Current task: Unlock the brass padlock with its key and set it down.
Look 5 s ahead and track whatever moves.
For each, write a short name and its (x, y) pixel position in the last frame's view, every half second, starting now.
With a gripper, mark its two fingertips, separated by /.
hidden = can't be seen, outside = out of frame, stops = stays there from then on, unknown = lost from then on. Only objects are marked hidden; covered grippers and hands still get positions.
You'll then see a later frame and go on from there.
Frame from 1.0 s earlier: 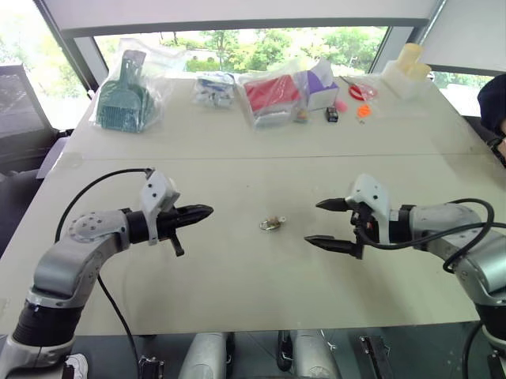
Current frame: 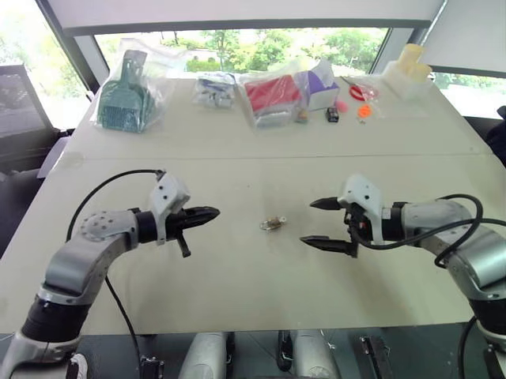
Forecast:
brass padlock: (270, 224) (272, 224) (274, 224) (274, 224) (238, 210) (231, 193) (229, 195) (231, 192) (234, 188) stops
small silver key: (281, 220) (283, 220) (286, 220) (285, 220) (251, 208) (246, 190) (244, 193) (246, 191) (249, 188) stops
left gripper: (219, 211)/(219, 213) (247, 203)/(258, 228) (267, 205)/(280, 234) (279, 218)/(283, 227) (246, 205)/(248, 214) (240, 187)/(241, 197) (239, 190)/(240, 201) (240, 186)/(242, 197) (244, 182)/(244, 194) stops
right gripper: (309, 205)/(300, 238) (312, 205)/(300, 238) (318, 207)/(303, 239) (318, 205)/(303, 238) (291, 186)/(278, 222) (255, 169)/(249, 208) (247, 178)/(245, 197) (243, 189)/(243, 192) (246, 186)/(246, 189) (240, 172)/(243, 199) (236, 170)/(240, 197)

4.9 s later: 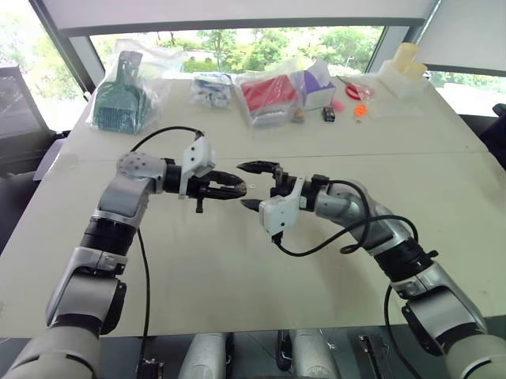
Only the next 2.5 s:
left gripper: (244, 182)/(246, 193) (241, 176)/(242, 191) (239, 170)/(242, 198) (233, 176)/(234, 184) (230, 180)/(230, 183) (228, 182)/(228, 185)
right gripper: (236, 166)/(240, 201) (236, 181)/(237, 186) stops

